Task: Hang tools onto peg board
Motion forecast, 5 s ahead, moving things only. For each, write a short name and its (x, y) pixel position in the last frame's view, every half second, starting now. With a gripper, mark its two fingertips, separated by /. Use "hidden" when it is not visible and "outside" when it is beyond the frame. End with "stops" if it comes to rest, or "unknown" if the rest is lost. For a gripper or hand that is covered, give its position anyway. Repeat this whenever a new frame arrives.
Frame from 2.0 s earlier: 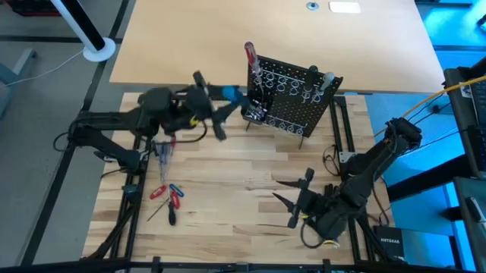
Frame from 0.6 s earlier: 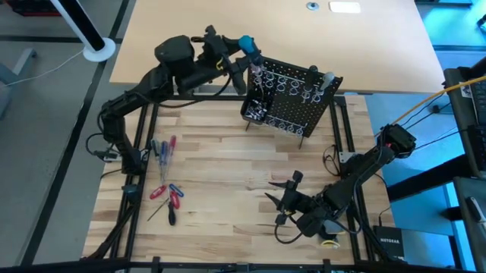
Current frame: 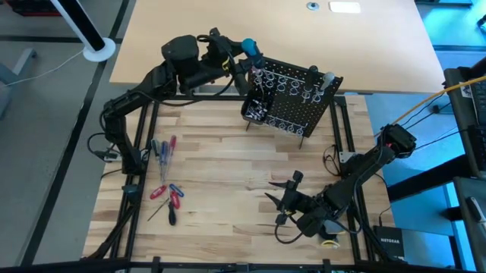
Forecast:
blue and black screwdriver: (255, 58) (254, 58) (256, 57) (257, 60) (256, 63) (254, 65) (254, 66) (257, 70) (258, 61) (259, 39) (260, 41)
robot's left gripper: (254, 44)/(260, 53) (253, 46)/(258, 55) (254, 44)/(259, 54) (256, 41)/(261, 52) (259, 58)/(263, 71) (253, 47)/(257, 59) (255, 52)/(258, 65) (259, 55)/(261, 68) (259, 46)/(263, 59) (258, 22)/(263, 33) (259, 28)/(263, 38)
robot's right gripper: (265, 193)/(269, 184) (265, 194)/(269, 185) (267, 184)/(273, 175) (269, 151)/(277, 143) (282, 106)/(288, 100) (286, 82)/(286, 82) (286, 83)/(286, 83) (279, 84)/(279, 84) (283, 87)/(283, 87) (302, 137)/(303, 136) (303, 150)/(303, 150)

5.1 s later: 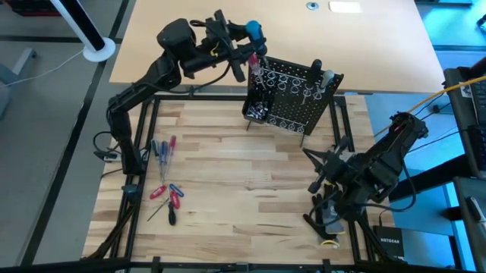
blue and black screwdriver: (260, 42) (257, 43) (264, 52) (270, 64) (271, 67) stops
robot's left gripper: (259, 28)/(263, 38) (257, 29)/(260, 40) (267, 40)/(270, 50) (273, 50)/(276, 59) (274, 55)/(277, 64) (277, 58)/(279, 67) (271, 47)/(275, 62) (246, 41)/(253, 59) (233, 31)/(242, 42) (248, 43)/(255, 55) (247, 43)/(254, 56)
robot's right gripper: (303, 150)/(303, 150) (303, 151)/(303, 151) (302, 152)/(302, 151) (300, 154)/(301, 154) (300, 155)/(300, 155) (299, 156)/(300, 156) stops

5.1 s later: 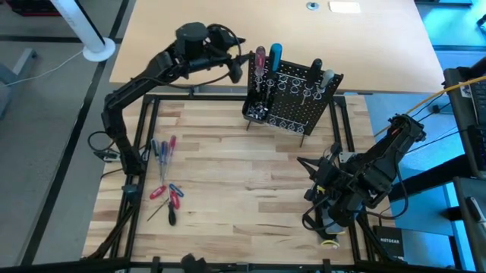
slim red screwdriver: (171, 151) (171, 151) (171, 151) (171, 151) (171, 151) (171, 151) (172, 152) (172, 152) (178, 154) (186, 156) (191, 157)
robot's left gripper: (243, 41)/(251, 53) (213, 83)/(217, 97) (187, 136)/(192, 148) (175, 153)/(183, 162) (164, 159)/(173, 166) (162, 160)/(171, 166) (163, 162)/(171, 169) (171, 164)/(179, 171) (168, 161)/(177, 167) (160, 155)/(170, 161) (160, 156)/(169, 162)
robot's right gripper: (298, 159)/(298, 159) (296, 162)/(296, 162) (278, 173)/(278, 172) (256, 185)/(257, 185) (252, 190)/(252, 189) stops

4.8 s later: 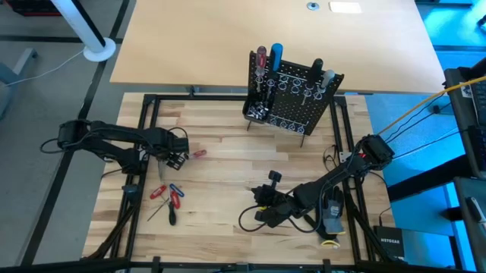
dark blue screwdriver: (163, 157) (161, 157) (160, 157) (159, 157) (161, 156) (164, 155) (183, 148) (209, 146) (223, 155) (228, 159) (230, 159)
robot's left gripper: (161, 155)/(170, 161) (160, 156)/(169, 162) (158, 151)/(168, 156) (157, 151)/(167, 156) (159, 150)/(168, 155) (164, 151)/(167, 153) (180, 142)/(183, 144) (212, 146)/(213, 151) (231, 152)/(230, 158) (235, 160)/(233, 165) (236, 157)/(235, 163)
robot's right gripper: (252, 189)/(252, 189) (252, 189)/(252, 189) (252, 189)/(252, 189) (252, 189)/(252, 189) (252, 189)/(252, 189) (252, 189)/(252, 189) (252, 189)/(252, 189) (250, 191)/(252, 185) (251, 171)/(258, 160) (234, 171)/(240, 158) (220, 161)/(226, 149)

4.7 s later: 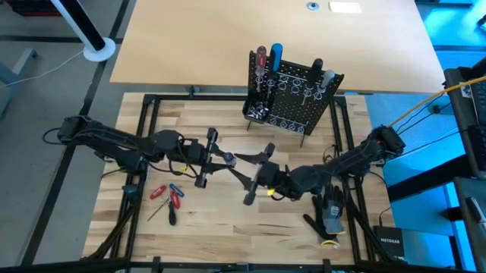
dark blue screwdriver: (229, 159) (231, 159) (233, 159) (258, 143) (293, 92) (301, 61) (300, 60) (298, 59) (296, 58) (292, 62) (288, 70)
robot's left gripper: (235, 159)/(234, 165) (236, 158)/(235, 163) (236, 157)/(235, 162) (226, 143)/(225, 157) (222, 138)/(222, 151) stops
robot's right gripper: (228, 167)/(234, 154) (220, 161)/(225, 151) (223, 160)/(227, 152) (249, 138)/(256, 131) (284, 82)/(293, 76) (293, 46)/(303, 42) (288, 46)/(297, 42) (295, 40)/(304, 37) (290, 45)/(298, 42) (284, 52)/(293, 48) (277, 59)/(286, 55)

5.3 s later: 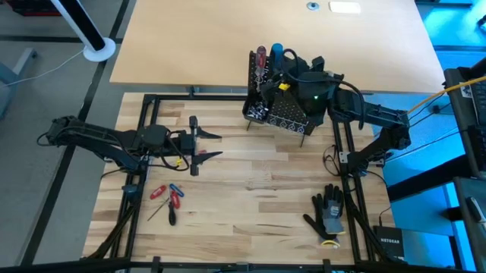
robot's right gripper: (274, 61)/(283, 56) (278, 59)/(287, 55) (282, 49)/(292, 44) (284, 91)/(294, 83) (288, 100)/(296, 94) (285, 88)/(287, 86) (285, 78)/(286, 77) (283, 80)/(284, 80) (289, 84)/(290, 84) (296, 77)/(296, 76) (298, 73)/(298, 72)

